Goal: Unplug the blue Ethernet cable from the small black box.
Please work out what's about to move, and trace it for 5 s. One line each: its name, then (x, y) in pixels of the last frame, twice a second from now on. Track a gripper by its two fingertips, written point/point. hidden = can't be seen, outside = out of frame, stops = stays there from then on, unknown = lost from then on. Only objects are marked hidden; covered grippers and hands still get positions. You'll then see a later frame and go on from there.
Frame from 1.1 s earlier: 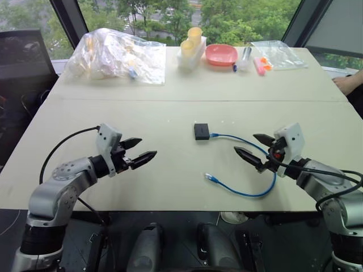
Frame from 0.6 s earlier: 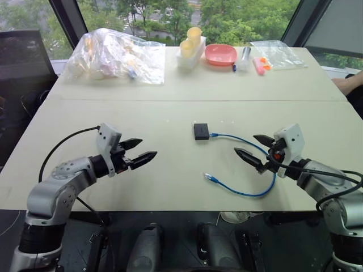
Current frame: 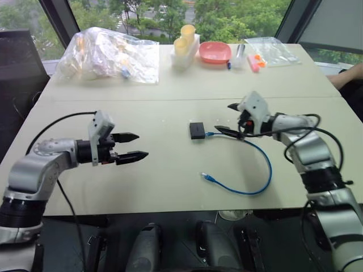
small black box: (197, 130) (197, 130) (195, 118) (193, 103) (192, 91) (191, 97) (189, 102) (186, 97) (187, 102) (188, 102) (185, 99)
blue Ethernet cable: (242, 165) (242, 165) (239, 159) (236, 152) (233, 145) (236, 147) (235, 148) (230, 147) (238, 147) stops
left gripper: (140, 137)/(149, 154) (135, 126)/(144, 144) (139, 118)/(147, 132) (142, 102)/(150, 112) (154, 89)/(161, 96) (182, 91)/(188, 96) (194, 92)/(199, 94) (189, 87)/(193, 90) (186, 90)/(190, 92) (187, 91)/(191, 92) (184, 87)/(188, 89)
right gripper: (227, 106)/(214, 126) (211, 117)/(202, 134) (208, 114)/(202, 126) (205, 105)/(201, 112) (203, 98)/(201, 101) (204, 102)/(202, 105) (207, 107)/(202, 113) (222, 103)/(206, 118) (201, 108)/(198, 108) (199, 107)/(196, 108) (199, 104)/(195, 104)

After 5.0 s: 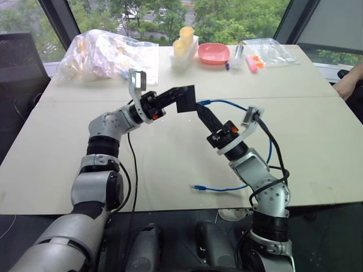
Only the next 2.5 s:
small black box: (185, 99) (184, 100) (184, 97) (185, 102) (207, 116) (208, 129)
blue Ethernet cable: (239, 146) (238, 144) (248, 141) (274, 152) (269, 165) (267, 165)
left gripper: (184, 87)/(188, 89) (183, 88)/(187, 90) (181, 87)/(185, 89) (185, 92)/(190, 95) (207, 103)/(216, 107) (200, 101)/(218, 115)
right gripper: (199, 104)/(195, 104) (199, 103)/(196, 103) (221, 100)/(218, 100) (256, 110)/(248, 112) (262, 123)/(236, 130) (259, 127)/(230, 133)

